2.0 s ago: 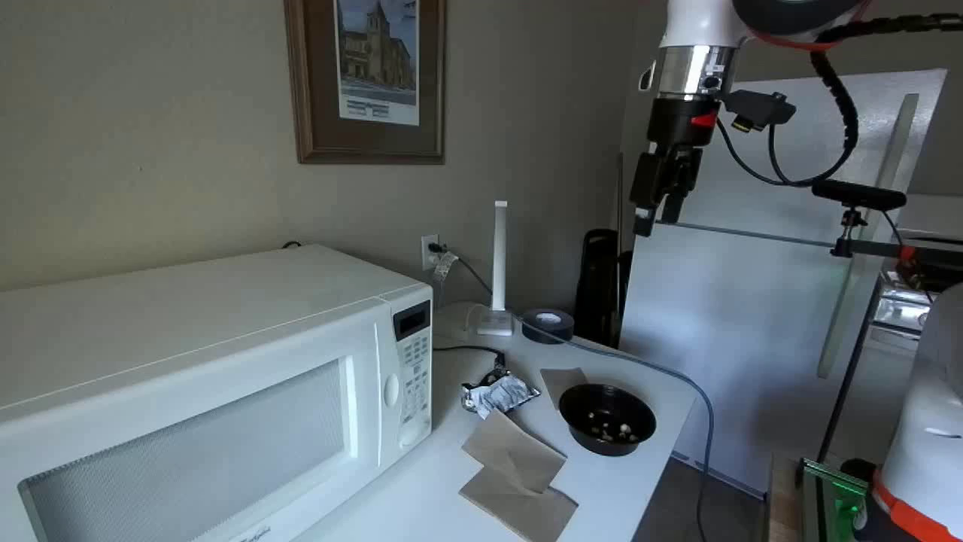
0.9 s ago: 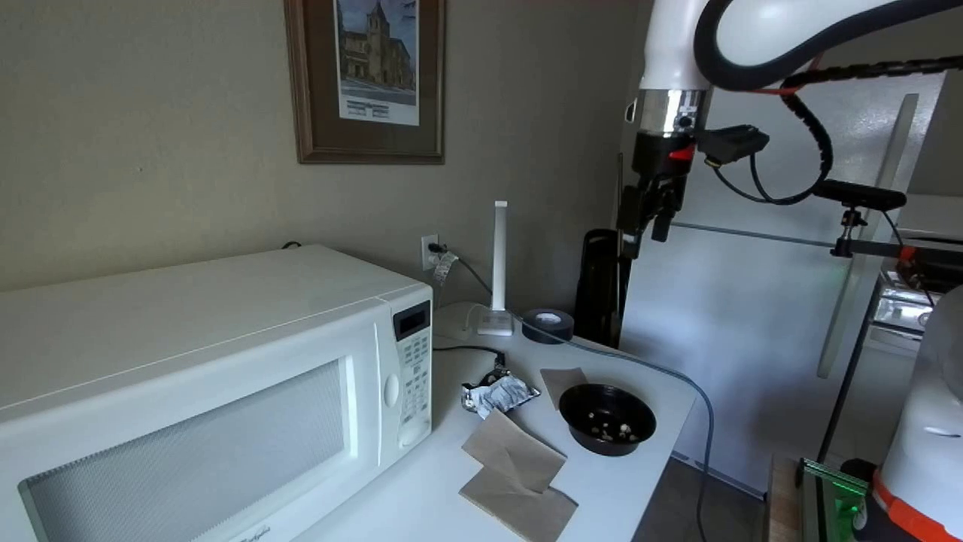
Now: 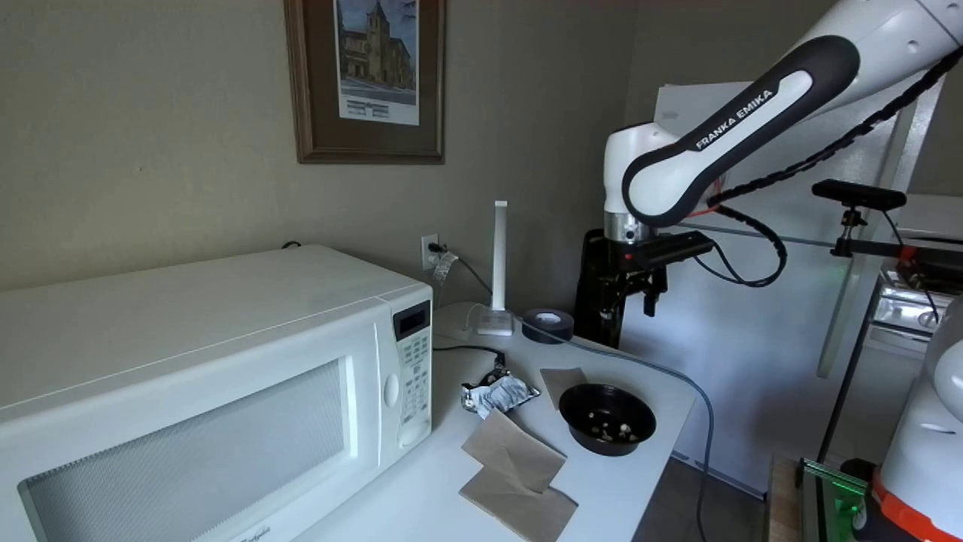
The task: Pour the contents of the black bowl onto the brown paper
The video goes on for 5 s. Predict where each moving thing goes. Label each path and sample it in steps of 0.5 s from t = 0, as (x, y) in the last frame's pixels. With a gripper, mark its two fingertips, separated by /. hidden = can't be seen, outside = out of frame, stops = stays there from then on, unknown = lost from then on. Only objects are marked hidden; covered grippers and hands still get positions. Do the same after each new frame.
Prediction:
black bowl: (606, 419) (606, 419) (606, 419) (606, 419) (606, 419) (606, 419) (606, 420) (582, 412) (577, 410) (572, 408) (565, 410)
white popcorn pieces: (611, 431) (611, 431) (611, 431) (611, 431) (611, 431) (611, 431) (609, 432) (584, 422) (579, 421) (576, 420) (569, 422)
gripper: (648, 316)/(613, 330) (661, 341)/(620, 351) (662, 353)/(628, 365) (660, 355)/(627, 367) (651, 378)/(619, 389) (635, 392)/(610, 400) (624, 399)/(602, 406) (612, 402)/(605, 404) (607, 398)/(602, 400) (603, 397)/(598, 399) (595, 385)/(590, 387)

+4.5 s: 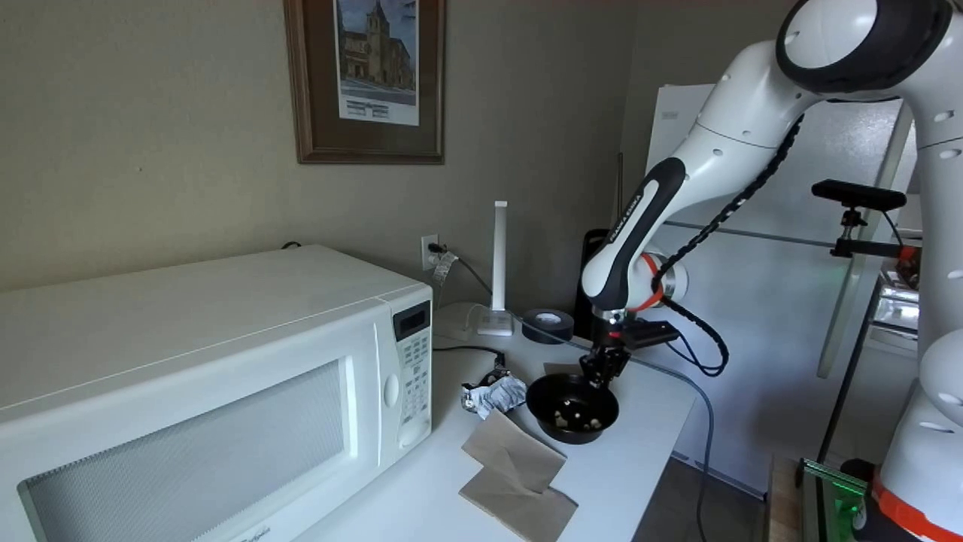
black bowl: (572, 408) (565, 410) (558, 413) (558, 413) (558, 413) (558, 413) (558, 413) (547, 411) (543, 407) (542, 402) (535, 398)
white popcorn pieces: (576, 420) (569, 422) (561, 425) (561, 425) (561, 425) (561, 425) (561, 425) (550, 422) (546, 418) (545, 413) (536, 414)
gripper: (602, 397)/(597, 398) (594, 385)/(590, 386) (591, 377)/(587, 379) (597, 374)/(584, 379) (603, 378)/(584, 388) (590, 387)/(572, 397) (576, 401)/(561, 410) (564, 407)/(559, 410) (560, 408)/(559, 409) (557, 402)/(556, 402) (550, 385)/(548, 386)

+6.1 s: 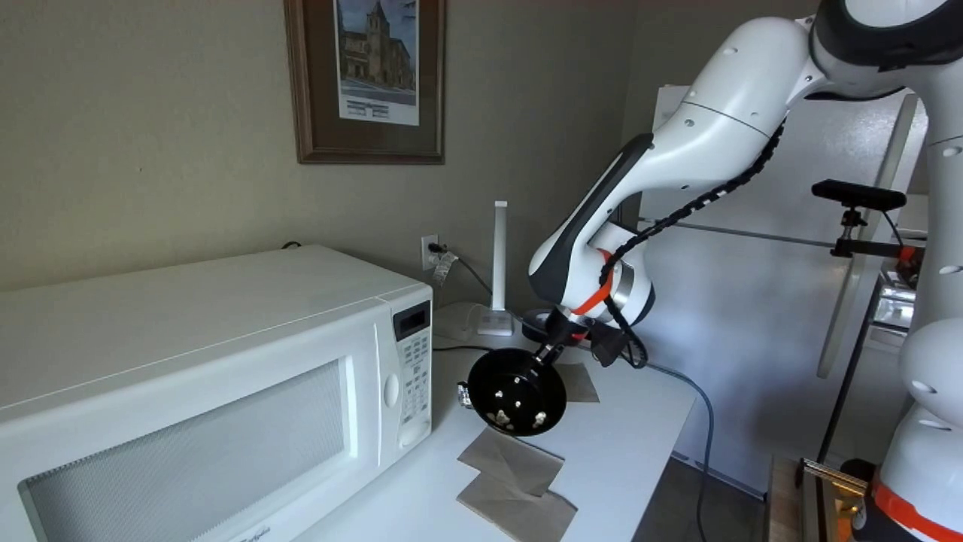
gripper: (532, 381)/(531, 383) (523, 366)/(522, 367) (529, 360)/(528, 362) (528, 355)/(527, 357) (535, 361)/(534, 363) (540, 365)/(539, 367) (537, 367)/(536, 369) (529, 367)/(528, 369) (525, 356)/(523, 358) stops

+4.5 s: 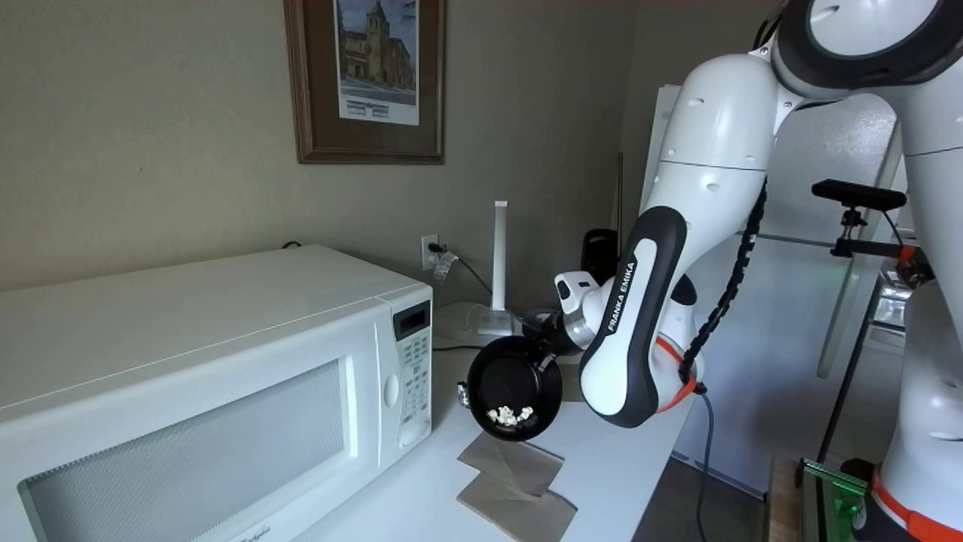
black bowl: (515, 388) (511, 390) (509, 387) (500, 380) (492, 375) (493, 382) (484, 373) (485, 374) (492, 385) (498, 393) (490, 378)
white popcorn pieces: (509, 416) (505, 415) (503, 413) (494, 406) (486, 402) (487, 408) (479, 399) (480, 401) (488, 413) (495, 421) (486, 407)
gripper: (522, 356)/(521, 359) (519, 356)/(518, 358) (516, 352)/(515, 355) (507, 345)/(506, 348) (500, 340)/(499, 343) (500, 347)/(499, 350) (490, 336)/(489, 338) (494, 342)/(493, 345) (495, 347)/(494, 349) (503, 356)/(502, 359) (492, 337)/(491, 340)

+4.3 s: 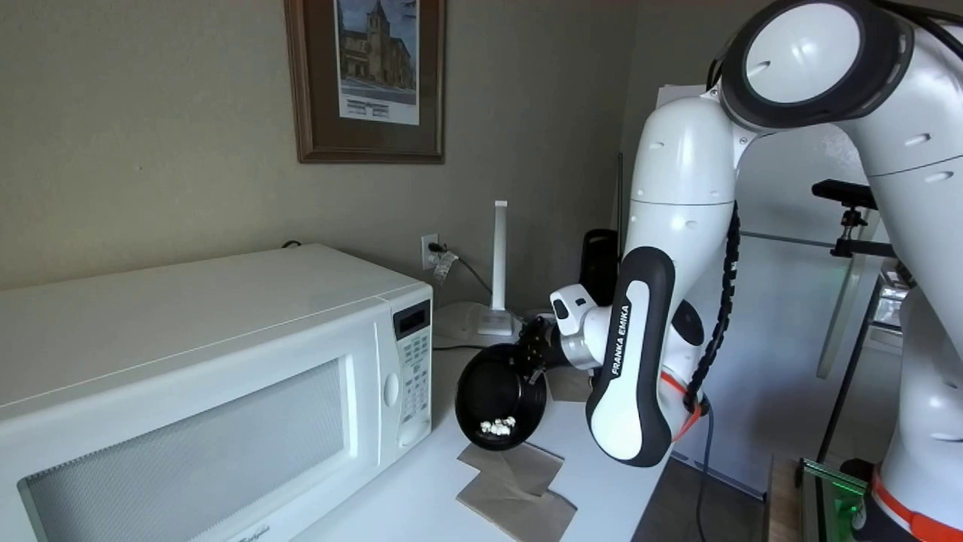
black bowl: (501, 397) (493, 383) (485, 369) (483, 360) (486, 356) (488, 352) (495, 354) (499, 362) (500, 375) (502, 392) (501, 400)
white popcorn pieces: (498, 426) (489, 412) (479, 397) (477, 389) (480, 384) (483, 379) (492, 380) (497, 391) (498, 405) (500, 421) (500, 428)
gripper: (504, 359)/(503, 361) (497, 347)/(496, 350) (491, 334)/(490, 336) (480, 313)/(479, 316) (485, 322)/(484, 325) (489, 319)/(488, 322) (503, 322)/(503, 325) (491, 318)/(491, 322) (497, 334)/(497, 338) (499, 352)/(499, 356) (498, 359)/(498, 362)

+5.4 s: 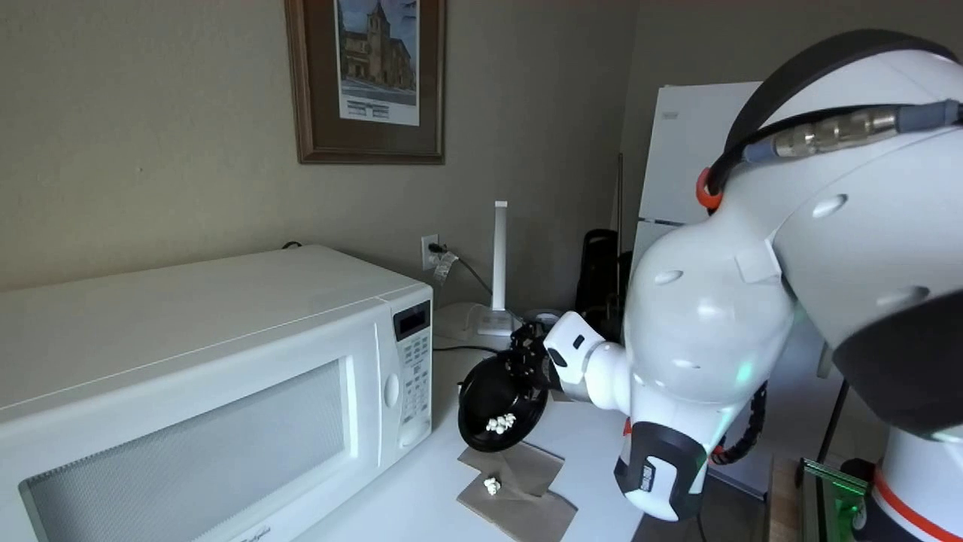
black bowl: (503, 400) (491, 398) (499, 395) (508, 393) (515, 384) (522, 376) (533, 374) (545, 374) (556, 375) (565, 378) (578, 381)
white popcorn pieces: (500, 428) (488, 426) (491, 447) (494, 470) stops
gripper: (500, 359)/(499, 363) (490, 355)/(490, 359) (493, 352)/(492, 356) (506, 355)/(506, 359) (517, 347)/(517, 350) (528, 339)/(528, 342) (542, 342)/(541, 345) (560, 347)/(559, 349) (568, 353)/(567, 355) (578, 360)/(577, 362) (599, 371)/(597, 372)

